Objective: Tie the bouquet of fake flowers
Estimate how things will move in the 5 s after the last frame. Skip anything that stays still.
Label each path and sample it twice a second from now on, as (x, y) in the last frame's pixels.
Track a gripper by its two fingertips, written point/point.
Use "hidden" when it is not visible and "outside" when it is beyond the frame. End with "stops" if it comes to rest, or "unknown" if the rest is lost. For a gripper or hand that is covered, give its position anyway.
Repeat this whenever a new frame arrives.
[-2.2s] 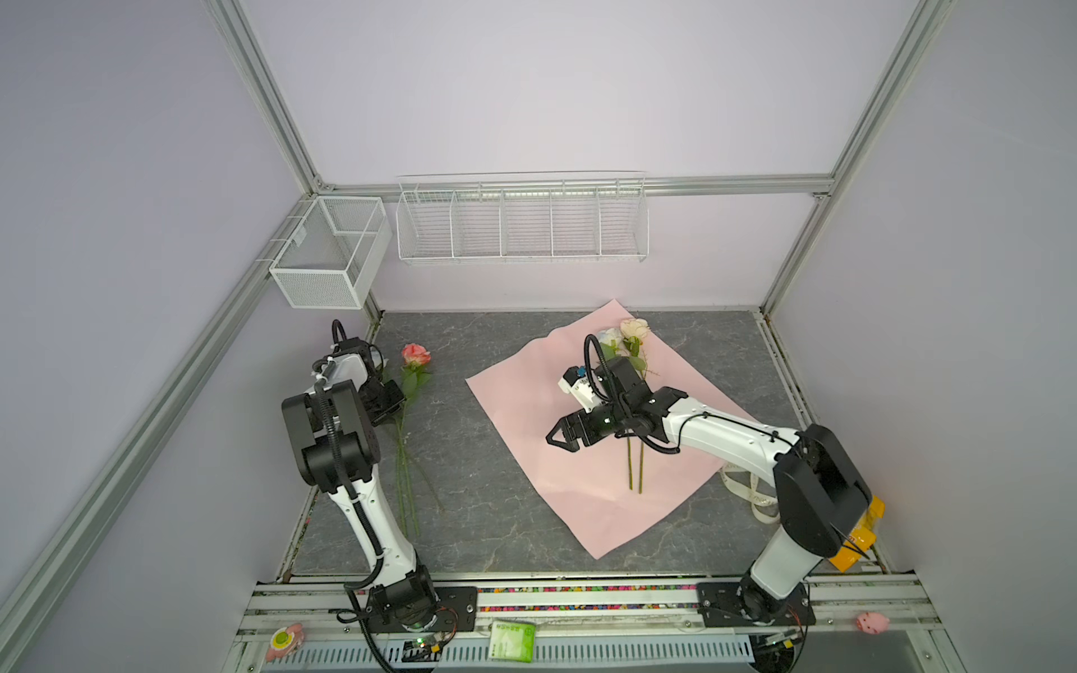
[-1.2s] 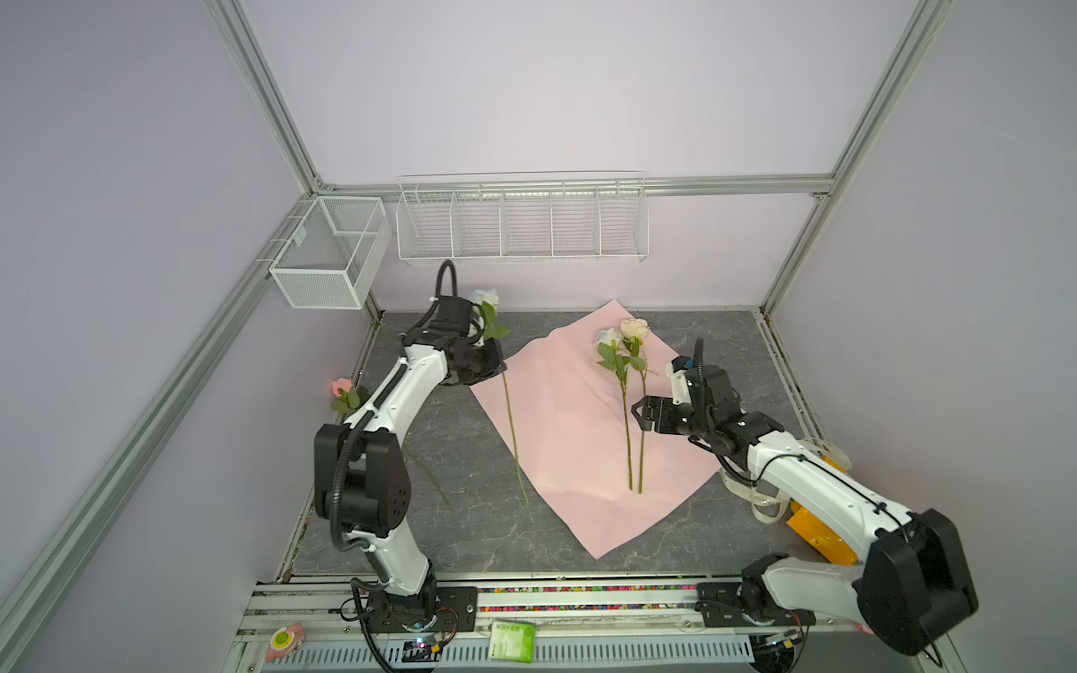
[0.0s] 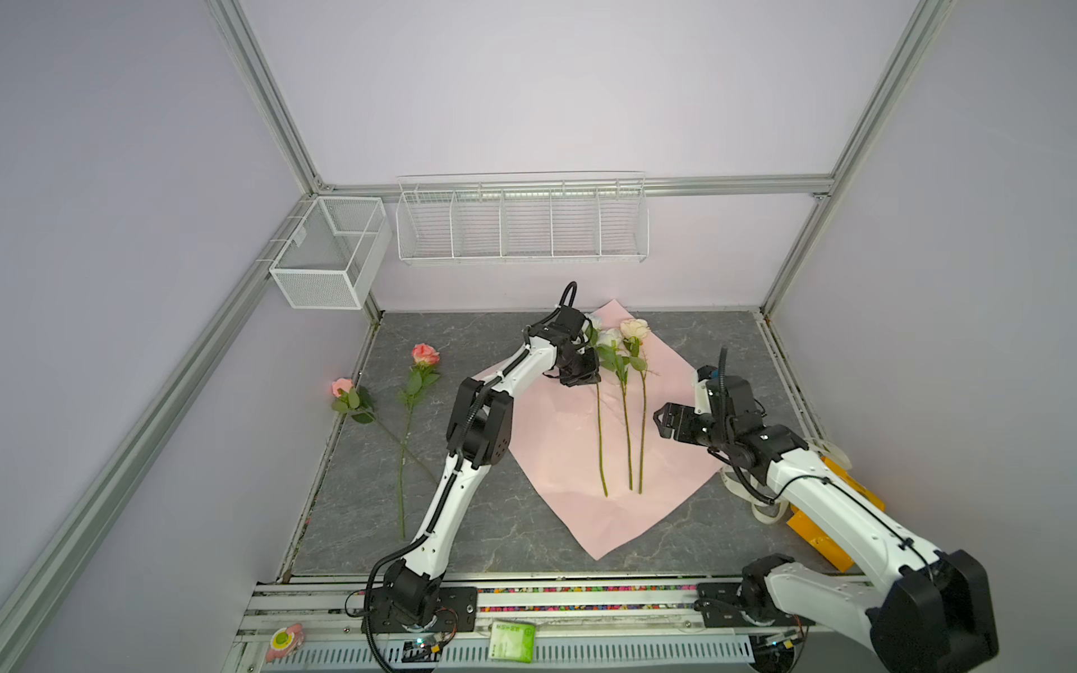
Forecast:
large coral-pink fake rose: (412, 421) (412, 421) (412, 421) (412, 421) (412, 421) (412, 421) (434, 424) (468, 420) (498, 384) (557, 379) (616, 374)
left gripper: (601, 375)/(594, 382) (601, 374)/(587, 385) (540, 350)/(533, 365) (419, 390)/(404, 409) (416, 393)/(403, 409) (416, 398)/(405, 410) (434, 406)/(426, 414) (463, 409)/(456, 416) (495, 386)/(489, 393) (553, 374)/(548, 380) (611, 362)/(606, 367)
right gripper: (653, 414)/(661, 436) (651, 414)/(661, 436) (624, 414)/(643, 434) (570, 416)/(594, 431) (558, 423)/(584, 435) (557, 424)/(582, 436) (562, 425)/(587, 438) (573, 424)/(597, 440) (599, 416)/(617, 438) (634, 411)/(648, 433) (668, 405)/(678, 427)

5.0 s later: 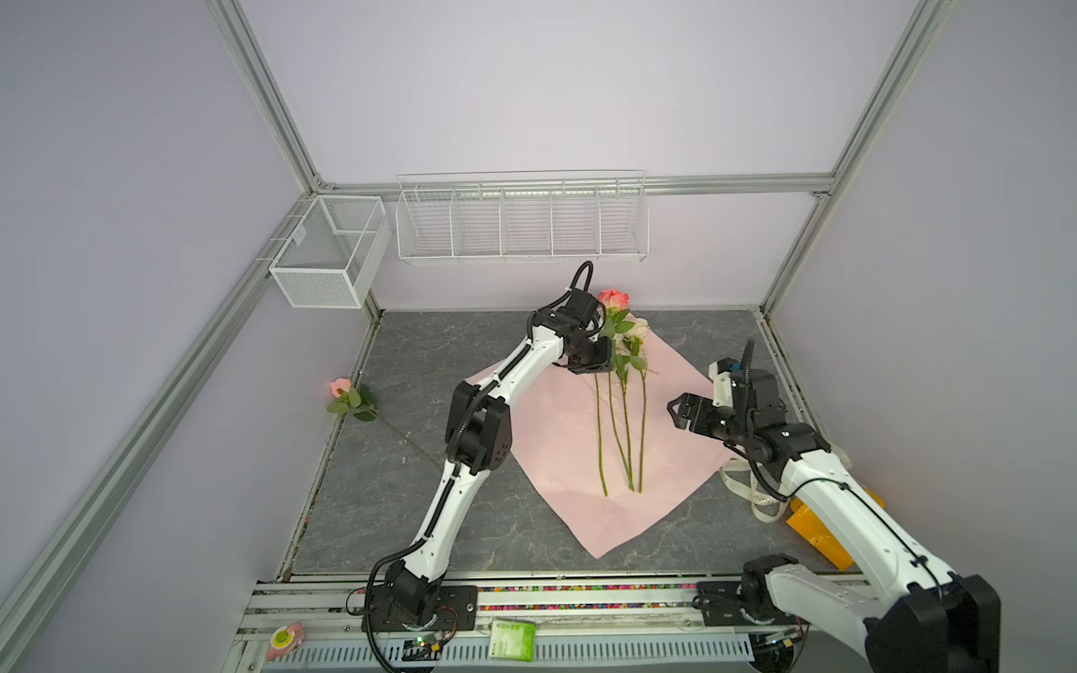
small pink fake rose: (382, 424) (382, 424) (382, 424) (382, 424) (382, 424) (382, 424) (382, 424) (395, 408) (429, 384) (541, 362) (617, 361)
left gripper: (611, 362)/(606, 367) (608, 372)/(602, 377) (600, 362)/(590, 375) (522, 373)/(511, 387) (441, 398)/(426, 414) (417, 411)/(401, 427) (415, 414)/(404, 425) (426, 403)/(419, 411) (454, 386)/(449, 393) (552, 368)/(547, 374) (621, 363)/(616, 368)
right gripper: (668, 405)/(678, 427) (663, 409)/(675, 429) (657, 408)/(672, 428) (616, 409)/(636, 427) (562, 423)/(587, 438) (542, 434)/(567, 448) (540, 437)/(565, 449) (567, 427)/(588, 443) (608, 414)/(623, 435) (652, 410)/(662, 432) (668, 414)/(677, 435)

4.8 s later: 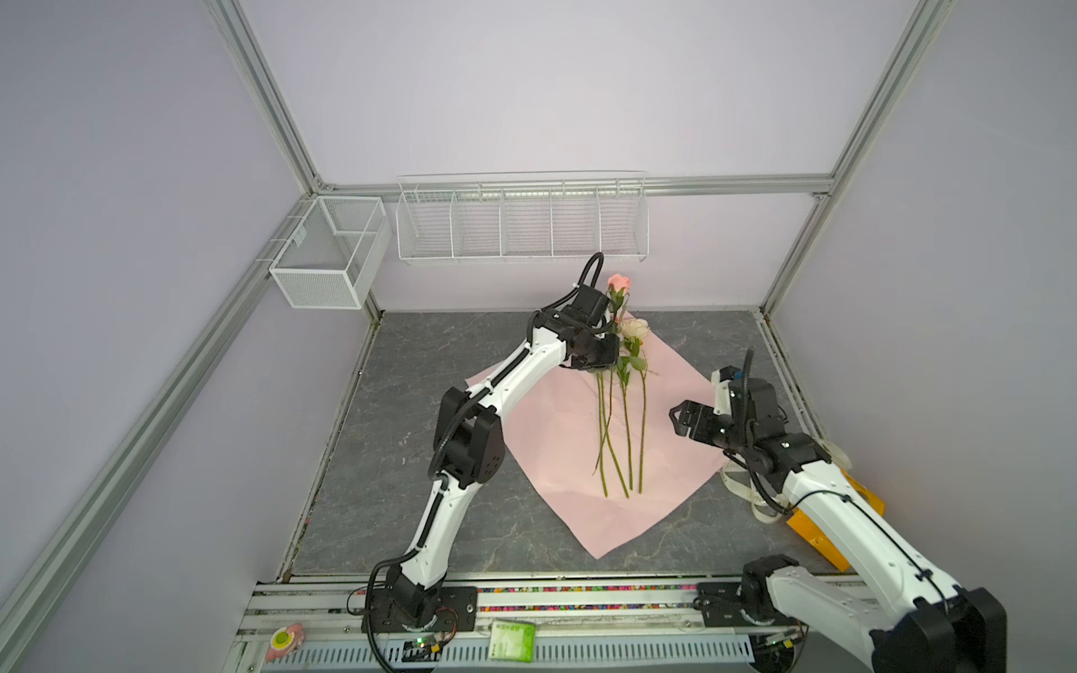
small pink fake rose: (611, 355) (626, 370) (624, 380) stops
left gripper: (616, 358)/(611, 363) (629, 370)/(624, 375) (629, 385)/(624, 390) (629, 386)/(617, 397) (623, 381)/(613, 393) (582, 423)/(575, 439) (552, 469)/(544, 487) (544, 481)/(537, 499) (537, 494)/(530, 511) (561, 487)/(555, 497) (587, 469)/(582, 477)
right gripper: (670, 412)/(678, 434) (666, 416)/(675, 436) (663, 417)/(673, 437) (664, 417)/(674, 437) (672, 419)/(681, 439) (659, 468)/(676, 488) (649, 535)/(665, 552) (636, 525)/(652, 545) (624, 515)/(639, 538) (624, 490)/(633, 510) (624, 474)/(630, 492)

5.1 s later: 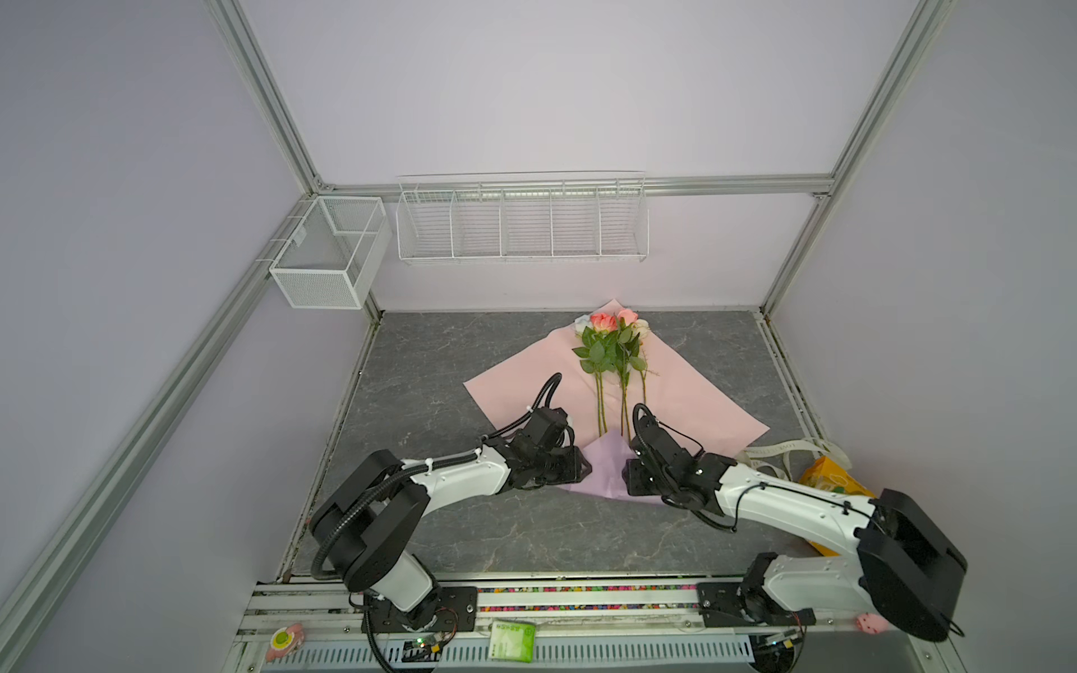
left gripper: (591, 466)/(586, 474) (584, 473)/(577, 483) (570, 476)/(565, 486) (562, 476)/(557, 486) (560, 476)/(557, 486) (560, 476)/(557, 486) (560, 476)/(557, 486) (560, 475)/(557, 485) (561, 474)/(557, 485) (560, 473)/(554, 486) (547, 469)/(541, 484)
right gripper: (624, 473)/(629, 490) (626, 483)/(633, 496) (641, 493)/(644, 508) (644, 492)/(647, 507) (638, 488)/(641, 503) (651, 491)/(654, 505) (658, 489)/(661, 503) (653, 477)/(657, 492) (605, 471)/(608, 486) (579, 473)/(582, 487) (579, 481)/(582, 495)

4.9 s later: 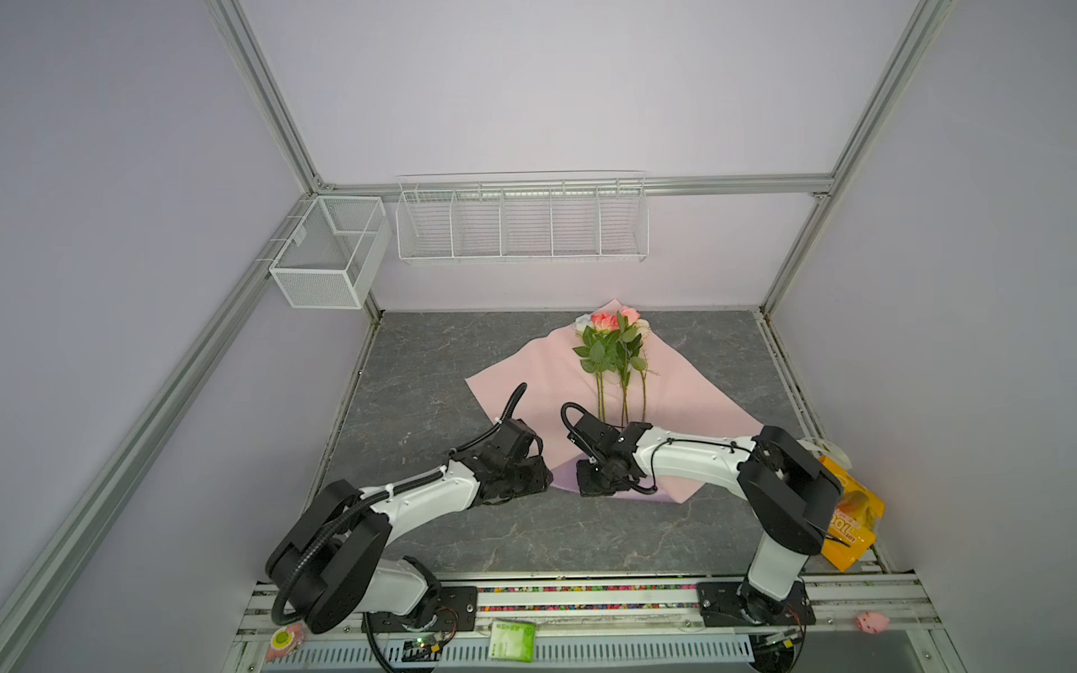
left gripper: (554, 474)/(545, 490) (507, 436)/(513, 444) (528, 416)/(513, 432) (523, 400)/(515, 422) (496, 392)/(486, 404) (490, 379)/(480, 392) (495, 377)/(483, 389) (501, 390)/(488, 405) (522, 407)/(508, 419) (521, 397)/(514, 405) (542, 391)/(535, 398)

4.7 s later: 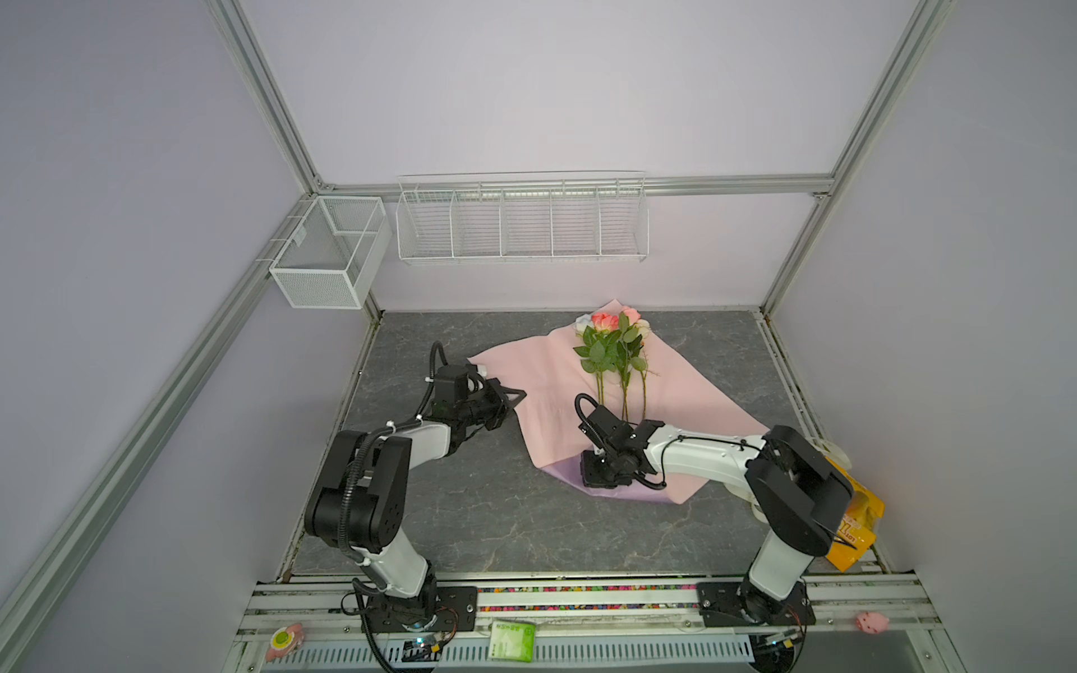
pink and purple wrapping paper: (611, 409) (625, 410) (637, 411) (641, 411) (645, 411) stops
left gripper: (527, 394)/(518, 400) (553, 390)/(545, 397) (576, 386)/(569, 393) (587, 384)/(580, 391) (598, 382)/(591, 388) (602, 382)/(596, 389) (601, 385)/(594, 391) (603, 384)/(597, 391) (609, 376)/(598, 388) (604, 382)/(589, 399) (589, 401)/(576, 415)
right gripper: (582, 473)/(586, 486) (584, 471)/(587, 483) (586, 470)/(587, 481) (587, 470)/(587, 482) (588, 471)/(586, 483) (591, 465)/(590, 477) (588, 450)/(596, 464) (594, 444)/(601, 458) (607, 446)/(609, 458) (616, 451)/(617, 462) (621, 454)/(621, 464)

